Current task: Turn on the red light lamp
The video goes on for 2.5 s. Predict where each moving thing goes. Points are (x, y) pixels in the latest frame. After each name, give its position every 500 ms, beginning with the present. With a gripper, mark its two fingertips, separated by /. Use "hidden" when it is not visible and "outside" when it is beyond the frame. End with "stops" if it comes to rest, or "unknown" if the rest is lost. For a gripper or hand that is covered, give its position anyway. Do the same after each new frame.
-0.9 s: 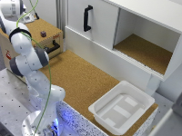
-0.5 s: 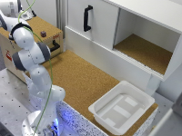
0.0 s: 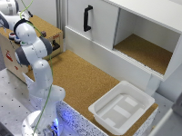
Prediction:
gripper: (11, 25)/(5, 28) (10, 28)/(9, 29) (9, 30)/(9, 30) (11, 29)/(11, 29) (10, 30)/(10, 30) (10, 22)/(10, 22)

